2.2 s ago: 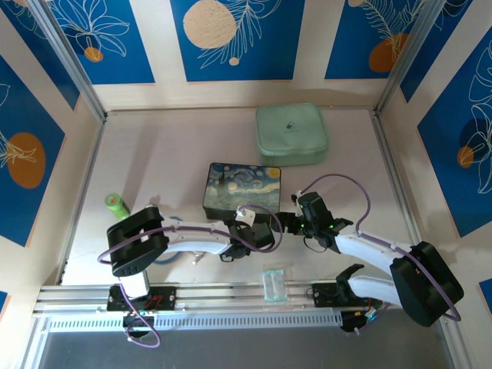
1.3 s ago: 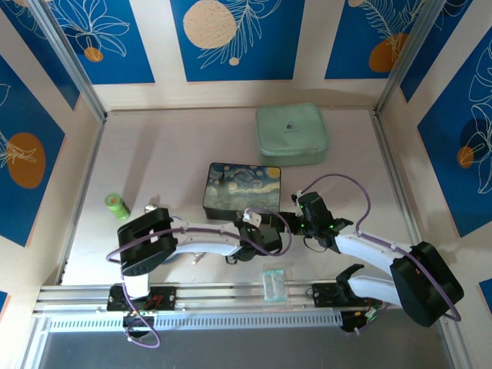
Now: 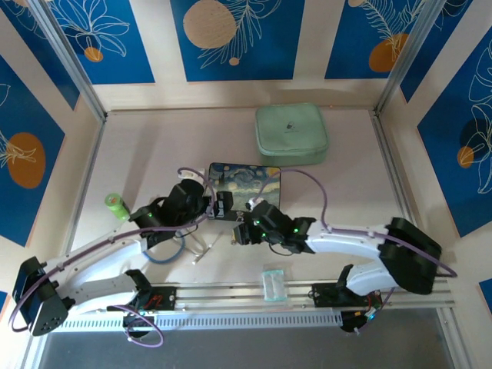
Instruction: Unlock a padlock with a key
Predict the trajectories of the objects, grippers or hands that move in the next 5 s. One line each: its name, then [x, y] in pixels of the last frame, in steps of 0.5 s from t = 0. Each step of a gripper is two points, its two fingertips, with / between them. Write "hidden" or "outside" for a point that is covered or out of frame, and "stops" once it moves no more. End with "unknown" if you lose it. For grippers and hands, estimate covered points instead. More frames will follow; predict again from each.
left gripper: [228, 198]/[228, 213] [225, 208]/[226, 219] [225, 208]/[226, 219] [224, 208]/[225, 219] [226, 211]/[225, 222] [233, 216]/[225, 228] [235, 214]/[226, 224] [237, 211]/[227, 222] [240, 210]/[231, 220] [242, 217]/[231, 224] [244, 216]/[231, 222]

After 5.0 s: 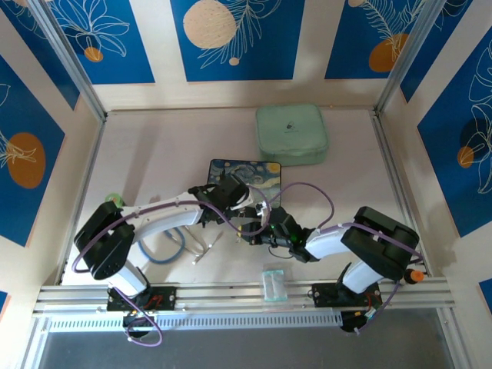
brass padlock: [239, 232] [237, 230] [241, 230] [245, 229] [248, 226] [256, 223] [261, 220] [266, 219] [272, 220] [280, 222] [288, 224]
small metal key: [238, 241] [232, 238] [236, 237] [241, 236] [244, 233] hidden hidden hidden [276, 228] [281, 231] [287, 234]
left gripper: [244, 216]/[231, 222] [244, 216]/[229, 223] [245, 217]/[230, 225] [247, 218]/[233, 228] [250, 219]/[235, 228] [252, 219]/[237, 228] [253, 219]/[239, 228] [255, 219]/[241, 229] [257, 218]/[242, 229] [253, 217]/[239, 229] [249, 217]/[236, 229]
right gripper: [239, 235]/[239, 228] [235, 233]/[237, 228] [240, 233]/[242, 228] [243, 230]/[246, 225] [246, 226]/[249, 221] [253, 223]/[253, 218] [261, 221]/[258, 216] [268, 222]/[265, 216] [276, 224]/[271, 218] [282, 225]/[282, 221] [289, 226]/[292, 225]

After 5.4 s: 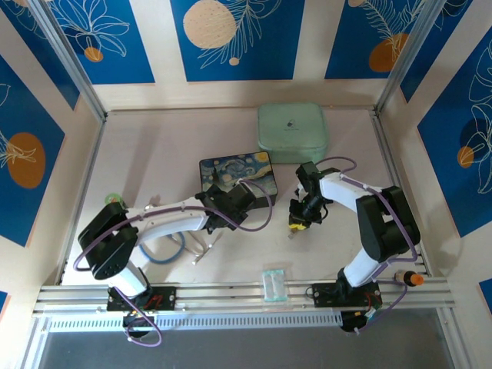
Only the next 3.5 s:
left gripper: [246, 217]/[233, 228] [245, 217]/[232, 228] [244, 216]/[231, 228] [214, 207]/[216, 215] [164, 191]/[192, 195] [134, 181]/[176, 183] stops
right gripper: [294, 227]/[301, 228] [295, 226]/[305, 228] [294, 226]/[309, 227] [302, 216]/[320, 219] [316, 201]/[335, 205] [322, 187]/[340, 193] [316, 178]/[330, 184] [312, 174]/[326, 181]

